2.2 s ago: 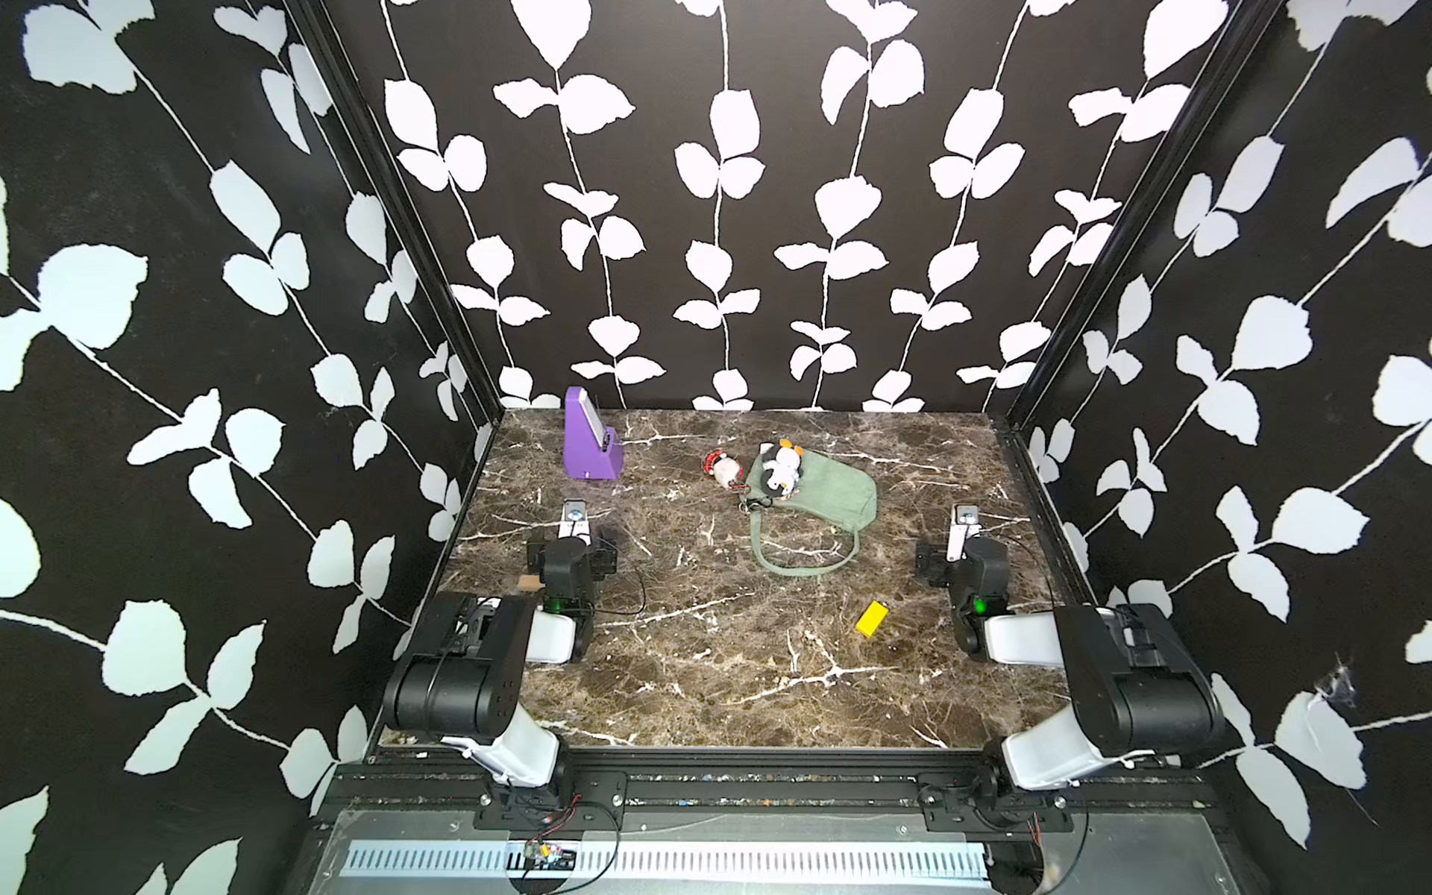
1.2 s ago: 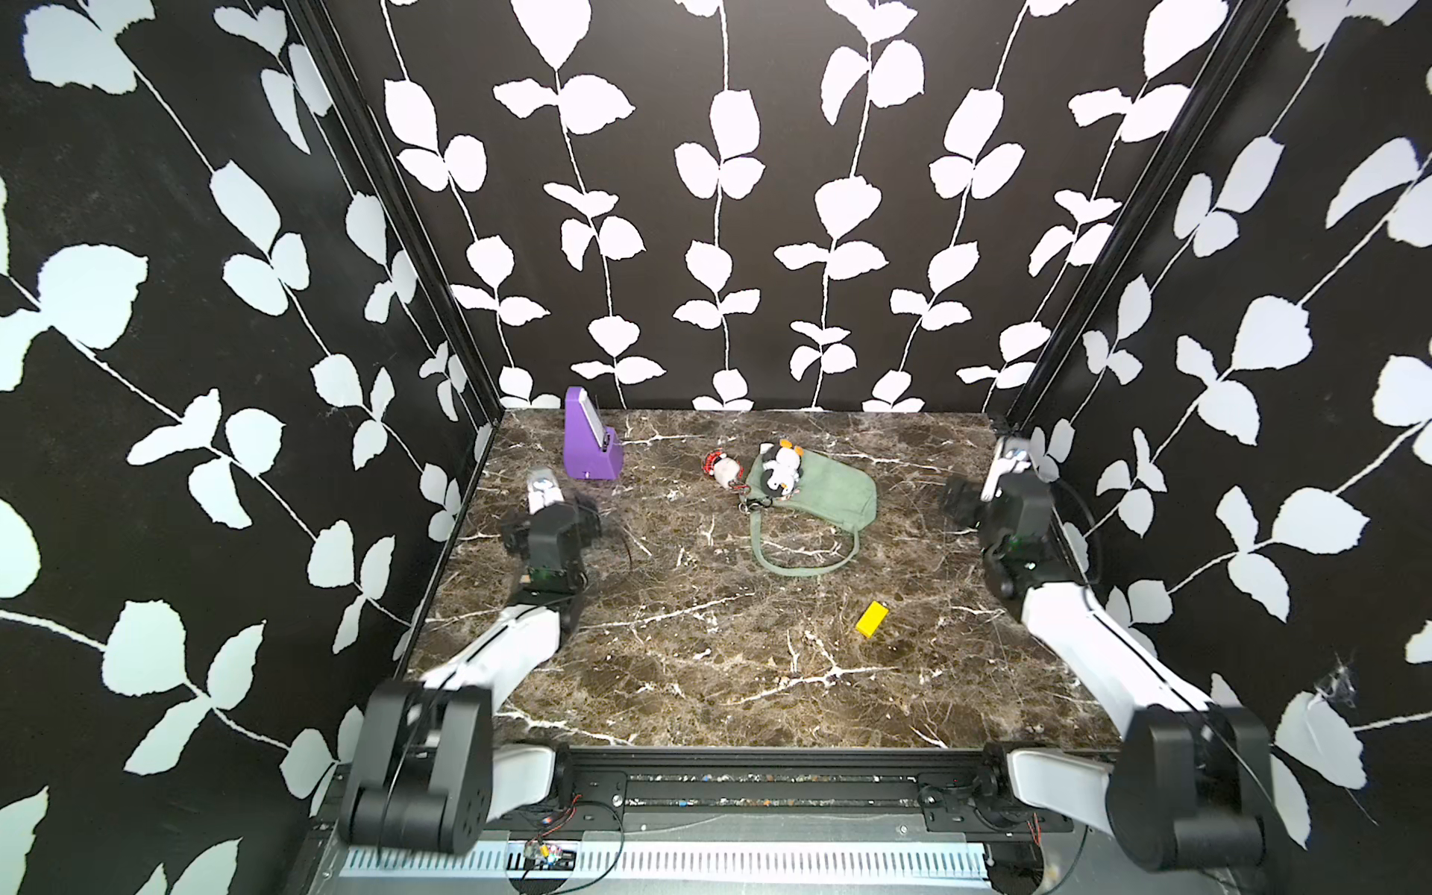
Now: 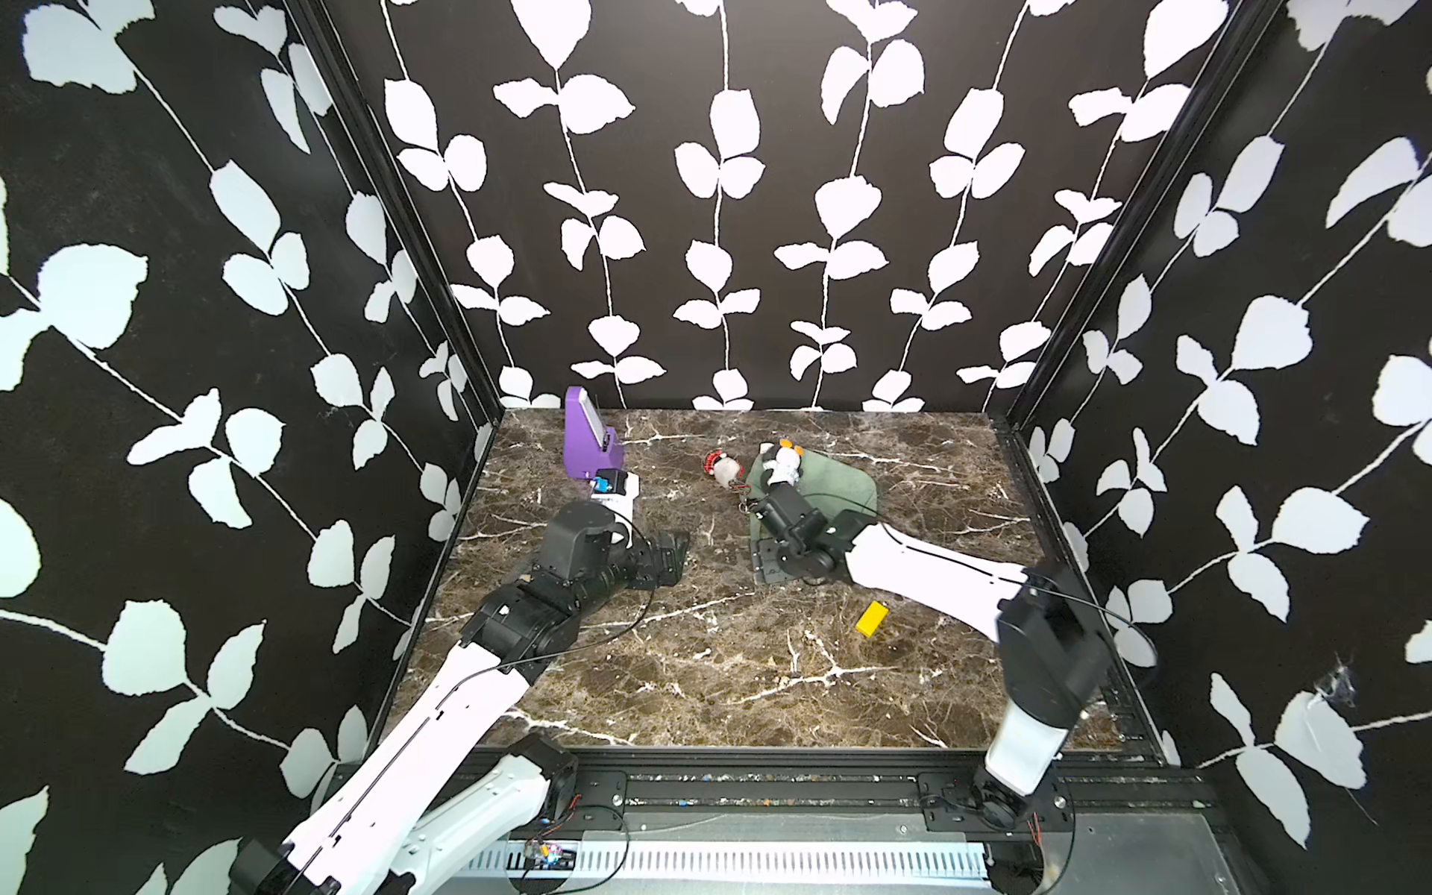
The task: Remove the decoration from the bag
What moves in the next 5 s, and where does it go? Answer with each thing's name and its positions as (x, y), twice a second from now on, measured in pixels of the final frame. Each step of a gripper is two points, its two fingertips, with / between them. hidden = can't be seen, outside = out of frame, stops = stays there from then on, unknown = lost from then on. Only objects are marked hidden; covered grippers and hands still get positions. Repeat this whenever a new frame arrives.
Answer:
green shoulder bag: (814, 492) (814, 492) (814, 492) (814, 492) (814, 507) (813, 530) (813, 554) (812, 571) (812, 584) (812, 595) (803, 608)
black and white plush charm: (781, 468) (781, 468) (781, 468) (781, 468) (780, 483) (779, 508) (777, 534) (776, 548) (775, 556) (778, 561) (777, 570)
red and white doll charm: (720, 468) (720, 468) (720, 468) (720, 468) (724, 479) (729, 497) (734, 516) hidden hidden hidden hidden
left gripper: (682, 537)/(673, 580) (701, 537)/(687, 583) (707, 537)/(691, 583) (711, 536)/(693, 582) (719, 533)/(704, 575) (732, 529)/(721, 563) (744, 525)/(738, 551) (755, 523)/(750, 545) (764, 522)/(759, 542) (770, 525)/(766, 540) (775, 533)/(770, 543)
right gripper: (756, 539)/(759, 582) (744, 544)/(749, 583) (743, 546)/(747, 581) (744, 546)/(749, 581) (752, 536)/(756, 566) (763, 519)/(767, 540) (774, 501)/(779, 514) (779, 494)/(783, 503) stops

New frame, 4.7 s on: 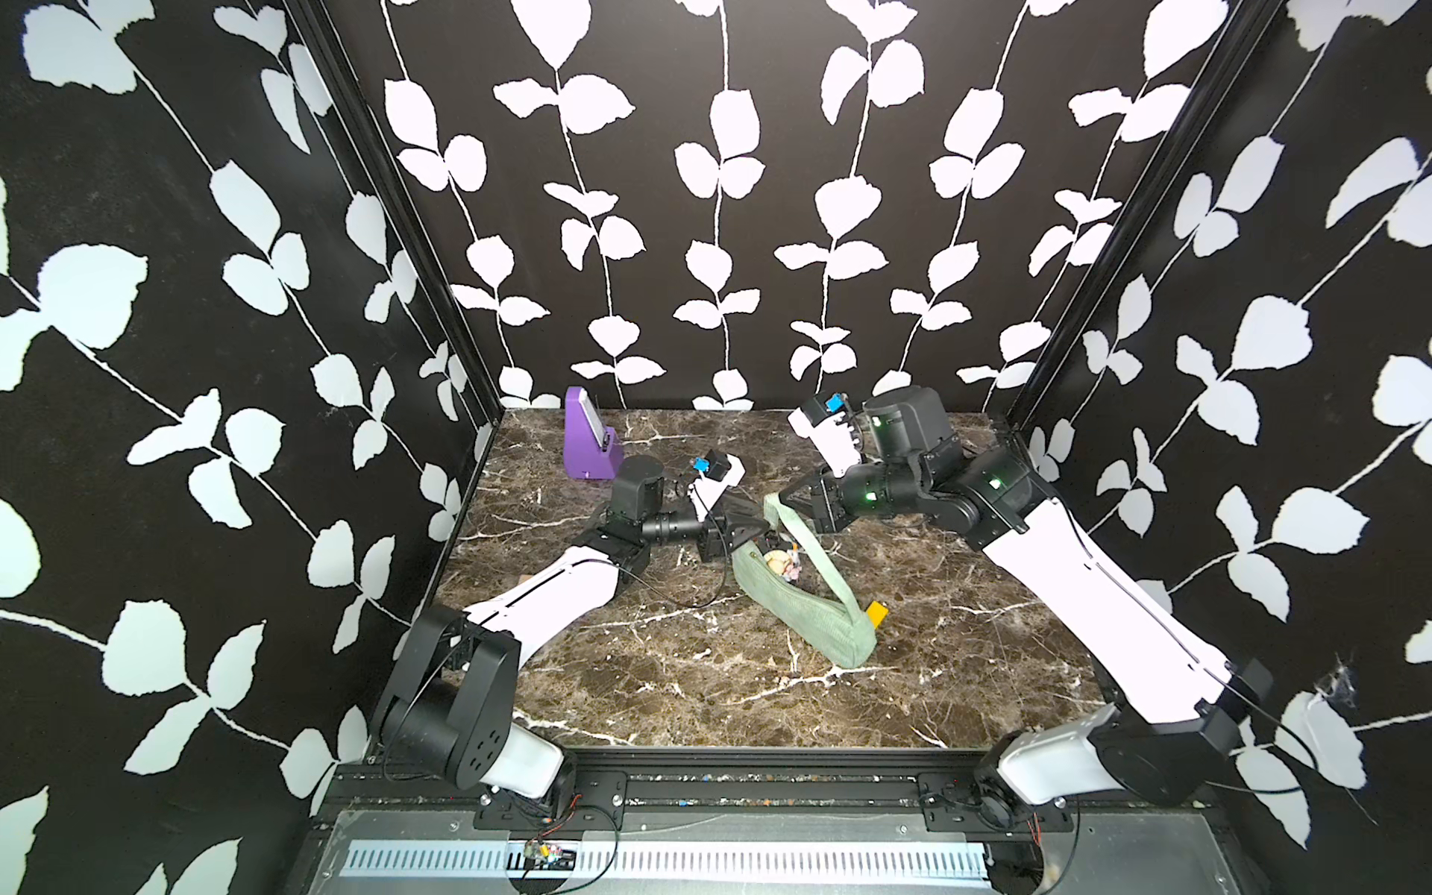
green shoulder bag: (812, 600) (797, 613) (805, 595) (821, 609) (826, 595) (814, 573) (816, 570) (811, 569) (802, 570) (792, 571) (786, 587)
black and white plush charm: (781, 562) (774, 575) (774, 564) (790, 577) (794, 575) (794, 562) (788, 555) (789, 545) (795, 533) (801, 521) (786, 534)
red and white doll charm: hidden hidden hidden hidden (741, 575) (763, 613) (781, 610) (782, 595) (772, 571) (763, 548) (755, 577)
left gripper: (772, 528)/(767, 539) (776, 537)/(772, 546) (776, 535)/(772, 544) (779, 533)/(774, 541) (781, 533)/(776, 541) (799, 535)/(794, 544) (804, 522)/(799, 531) (806, 509)/(802, 518) (807, 496)/(802, 505) (808, 483)/(803, 492) (797, 500)/(792, 509)
right gripper: (779, 494)/(783, 501) (781, 494)/(785, 501) (785, 492)/(790, 499) (792, 492)/(797, 499) (801, 488)/(805, 494) (799, 470)/(803, 479) (815, 497)/(818, 504) (818, 504)/(818, 516) (813, 498)/(810, 519) (808, 492)/(801, 521) (798, 501)/(794, 528)

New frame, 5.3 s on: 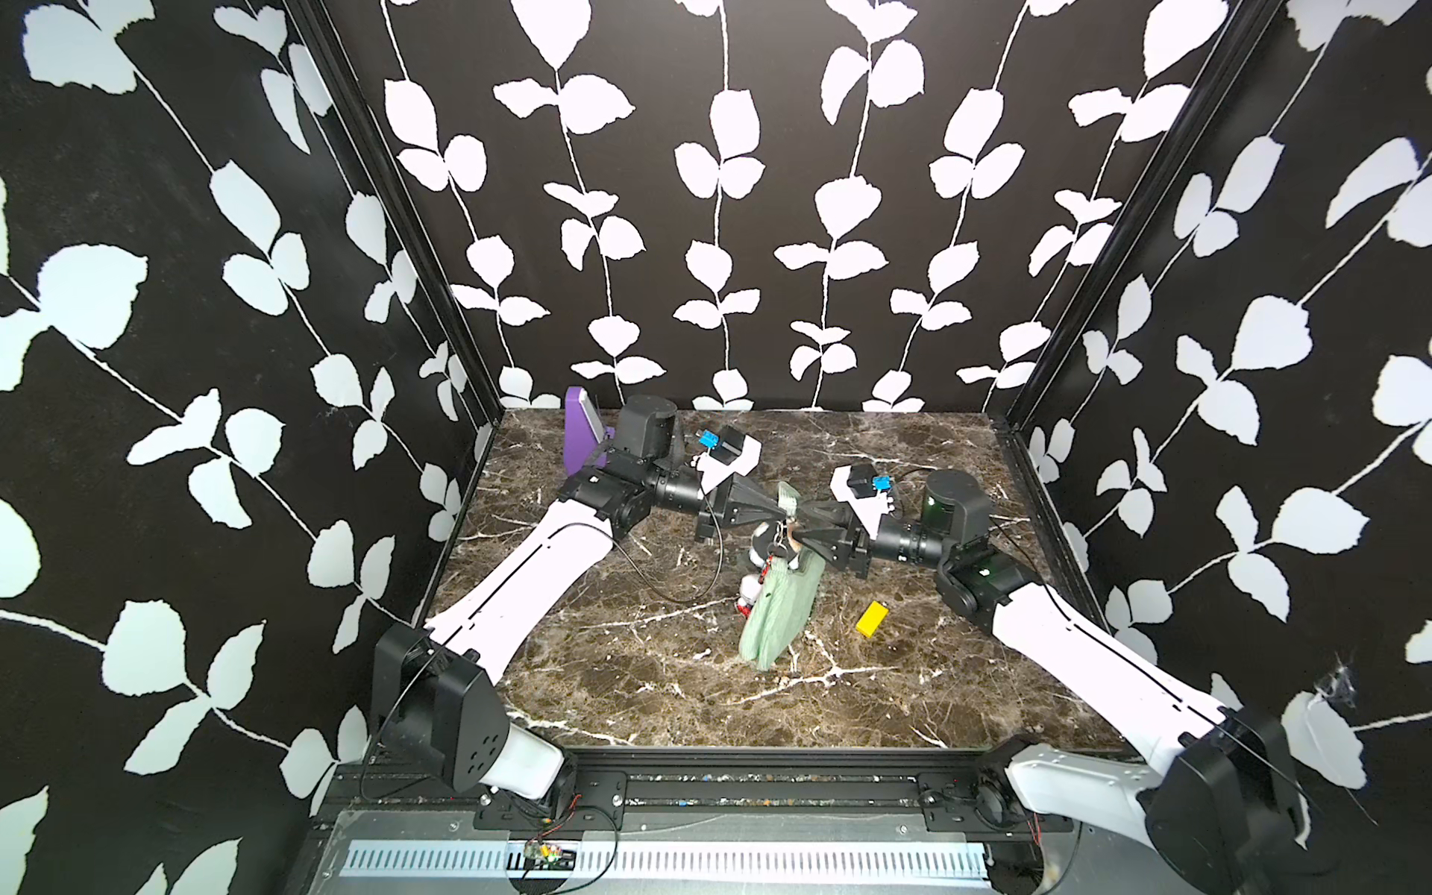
black and white plush charm: (776, 541) (785, 539) (793, 539) (801, 539) stops
red and white doll charm: (750, 595) (741, 582) (742, 574) (743, 566) (746, 558) (750, 547) (753, 550) (754, 558) stops
left gripper: (790, 510)/(785, 519) (790, 512)/(785, 519) (792, 506)/(788, 514) (794, 499)/(790, 508) (797, 492)/(794, 500) (800, 486)/(798, 492) (802, 486)/(800, 492) stops

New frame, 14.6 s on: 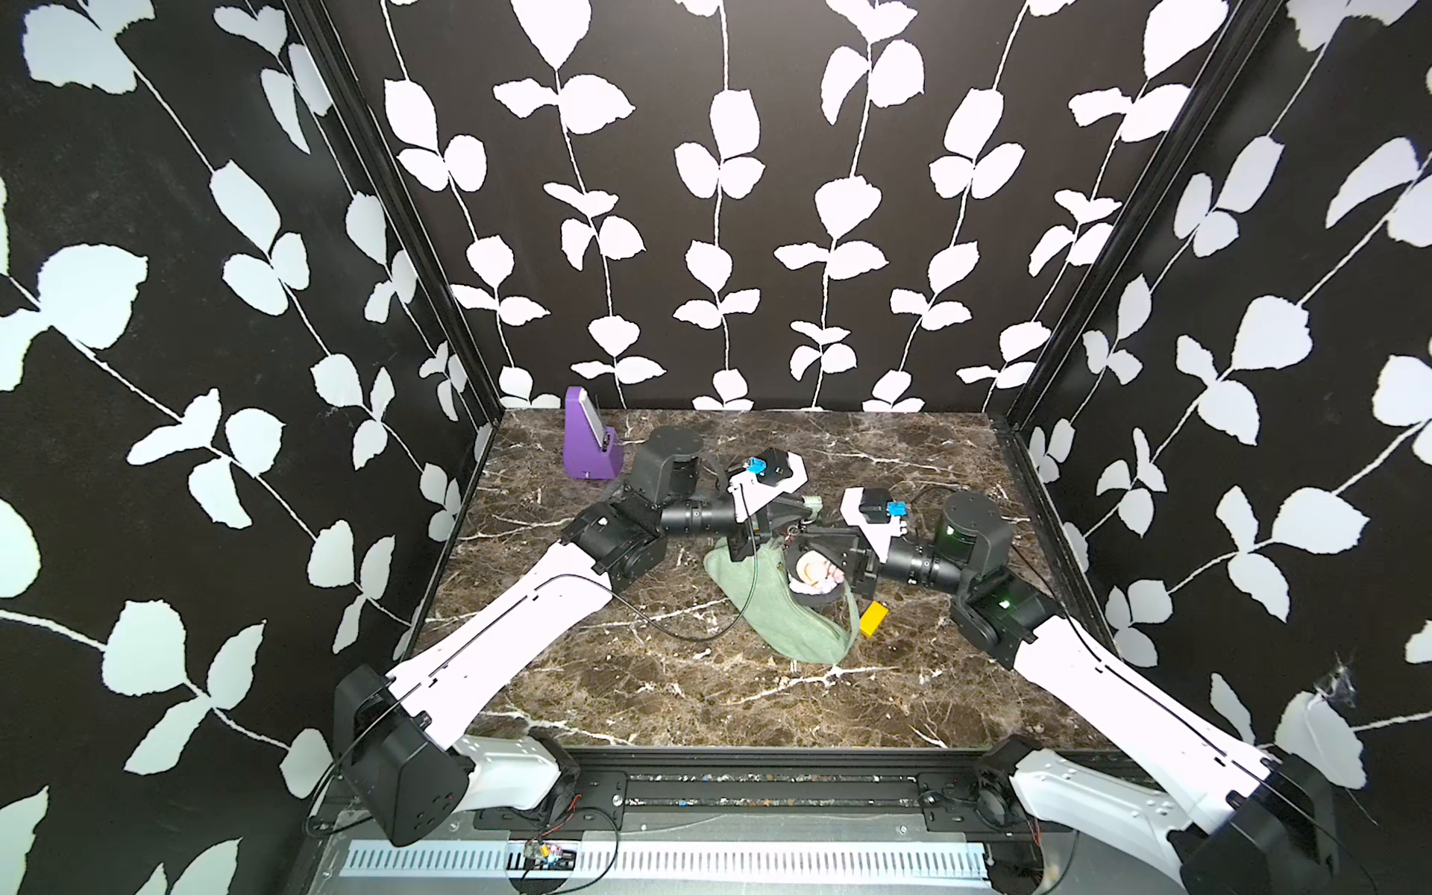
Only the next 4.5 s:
green shoulder bag: (783, 600) (774, 584) (774, 600) (767, 596) (762, 592) (754, 598) (755, 592) (762, 598) stops

